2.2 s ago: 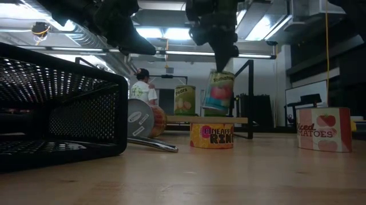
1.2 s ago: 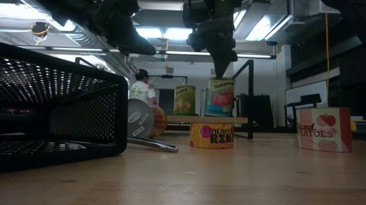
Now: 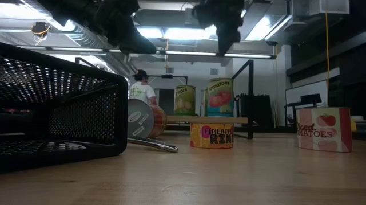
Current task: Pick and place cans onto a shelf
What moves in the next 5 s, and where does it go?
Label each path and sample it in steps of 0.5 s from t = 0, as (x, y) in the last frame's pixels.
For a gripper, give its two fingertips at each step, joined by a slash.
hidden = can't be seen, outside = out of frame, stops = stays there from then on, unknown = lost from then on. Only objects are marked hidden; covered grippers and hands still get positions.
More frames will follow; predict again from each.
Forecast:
tall red pineapple can: (144, 118) (144, 118) (144, 118) (144, 118) (144, 118) (144, 118) (140, 118) (125, 118) (110, 118) stops
silver metal utensil: (129, 140) (129, 140) (129, 140) (129, 140) (129, 140) (129, 140) (127, 141) (121, 144) (114, 147) stops
robot's left gripper: (156, 49)/(156, 47) (160, 41)/(160, 38) (174, 10)/(173, 4) (179, 63)/(179, 59) (165, 91)/(164, 87) (156, 101)/(156, 97) (160, 109)/(160, 104) (155, 116)/(156, 111) (129, 88)/(128, 81) (84, 82)/(80, 77) (58, 94)/(54, 91)
robot's right gripper: (221, 54)/(222, 55) (230, 36)/(230, 38) (268, 35)/(268, 37) (280, 54)/(279, 57) (284, 64)/(282, 67) stops

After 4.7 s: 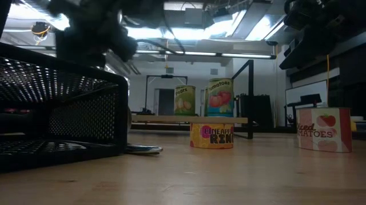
tall red pineapple can: (110, 118) (110, 118) (118, 119) (117, 119) (117, 119) (117, 119) (119, 119) (120, 119) (120, 118) (128, 120) (137, 121)
robot's left gripper: (63, 88)/(57, 84) (67, 100)/(66, 96) (71, 115)/(70, 111) (82, 102)/(81, 97) (99, 99)/(101, 94) (101, 99)/(103, 94) (103, 107)/(106, 102) (101, 108)/(103, 102) (91, 106)/(93, 100) (92, 106)/(93, 103) (99, 107)/(100, 106)

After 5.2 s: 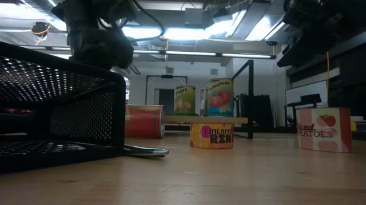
tall red pineapple can: (139, 121) (148, 121) (152, 121) (153, 122) (154, 122) (155, 122) (156, 122) (158, 121) (160, 118) (160, 113) (155, 94)
robot's left gripper: (102, 109)/(104, 106) (110, 119)/(114, 116) (121, 119)/(125, 115) (130, 115)/(134, 111) (133, 114)/(138, 109) (134, 113)/(139, 108) (135, 113)/(139, 108) (137, 111)/(141, 107) (138, 109)/(139, 109) (138, 108)/(138, 108) (141, 88)/(141, 88)
robot's right gripper: (280, 64)/(278, 66) (280, 64)/(278, 66) (279, 67)/(278, 69) (275, 67)/(273, 69) (253, 68)/(251, 70) (217, 88)/(217, 90) (187, 113)/(188, 114) (183, 122)/(184, 122) (183, 122)/(184, 123) (186, 112)/(187, 113) (205, 95)/(205, 96)

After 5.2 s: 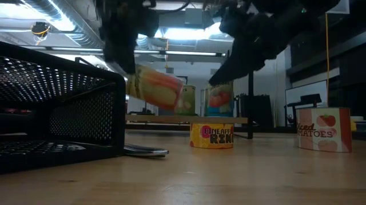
tall red pineapple can: (153, 87) (110, 52) (73, 71) hidden hidden hidden hidden hidden hidden hidden hidden
robot's left gripper: (133, 73)/(133, 73) (88, 25)/(88, 25) (62, 44)/(62, 44) (63, 67)/(63, 67) (66, 73)/(66, 73) (71, 76)/(71, 76) (66, 74)/(66, 74) (52, 80)/(52, 80) (57, 83)/(57, 83) (58, 84)/(58, 84) (75, 78)/(76, 77)
robot's right gripper: (211, 83)/(210, 84) (225, 67)/(223, 68) (227, 60)/(225, 61) stops

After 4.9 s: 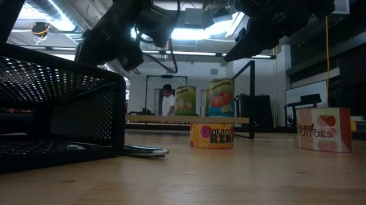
tall red pineapple can: hidden hidden hidden hidden hidden hidden hidden hidden hidden (127, 58) (176, 56)
robot's left gripper: (70, 81)/(71, 80) (92, 56)/(91, 55) (73, 62)/(72, 60) (66, 73)/(63, 69) (62, 70)/(56, 67) (64, 71)/(58, 69) (59, 87)/(52, 86) (59, 87)/(57, 87) (66, 78)/(66, 78) (119, 21)/(119, 21) (171, 31)/(171, 31)
robot's right gripper: (226, 60)/(225, 61) (226, 60)/(225, 61) (226, 60)/(225, 61) (226, 60)/(225, 61) (226, 60)/(225, 61) (226, 60)/(225, 61) (226, 60)/(225, 61) (226, 60)/(225, 61) (230, 37)/(229, 39) (245, 8)/(243, 11) (245, 9)/(244, 11)

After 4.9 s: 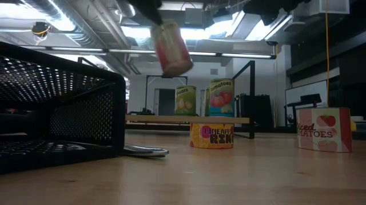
tall red pineapple can: (172, 50) (192, 83) (189, 93) (189, 96) stops
robot's left gripper: (163, 24)/(163, 24) (188, 63)/(188, 63) (186, 74)/(186, 74) (188, 79)/(188, 79) (188, 79)/(187, 79) (192, 78)/(190, 78) (189, 70)/(188, 70) (163, 34)/(161, 31) outside outside outside
robot's right gripper: (245, 8)/(243, 11) (246, 10)/(244, 13) (247, 11)/(245, 14) (247, 12)/(245, 15) (247, 12)/(245, 15) (247, 12)/(245, 15) (247, 13)/(246, 16) (249, 17)/(247, 19) (247, 24)/(246, 26) (246, 30)/(244, 32) (246, 31)/(244, 32)

